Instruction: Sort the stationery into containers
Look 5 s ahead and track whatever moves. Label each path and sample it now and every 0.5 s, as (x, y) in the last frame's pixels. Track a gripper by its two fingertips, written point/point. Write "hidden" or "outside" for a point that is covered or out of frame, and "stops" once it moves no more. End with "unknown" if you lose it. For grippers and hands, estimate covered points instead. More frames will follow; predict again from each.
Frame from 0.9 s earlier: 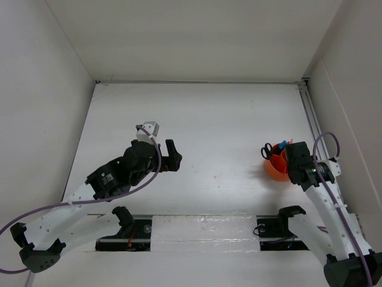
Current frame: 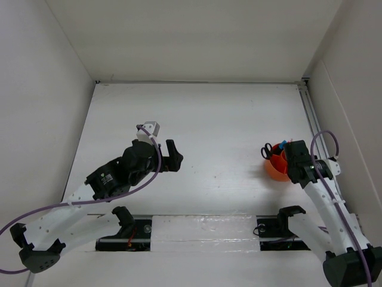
robot's right gripper: (296, 166)/(298, 173) (297, 165)/(299, 172) (295, 163)/(297, 170) (294, 163)/(297, 169) (294, 162)/(297, 169) (294, 163)/(296, 170) (294, 163)/(296, 170) (293, 163)/(296, 170) (293, 161)/(297, 172) (291, 160)/(295, 171) (284, 153)/(290, 166)

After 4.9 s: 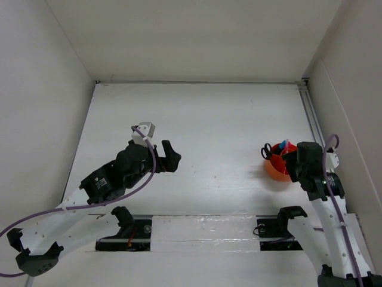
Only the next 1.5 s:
robot's left gripper: (157, 153)/(180, 155) (145, 151)/(169, 148) (93, 138)/(112, 127) (75, 153)/(92, 150)
robot's right gripper: (285, 155)/(290, 168) (274, 132)/(288, 144) (309, 143)/(329, 145) (342, 195)/(360, 188)

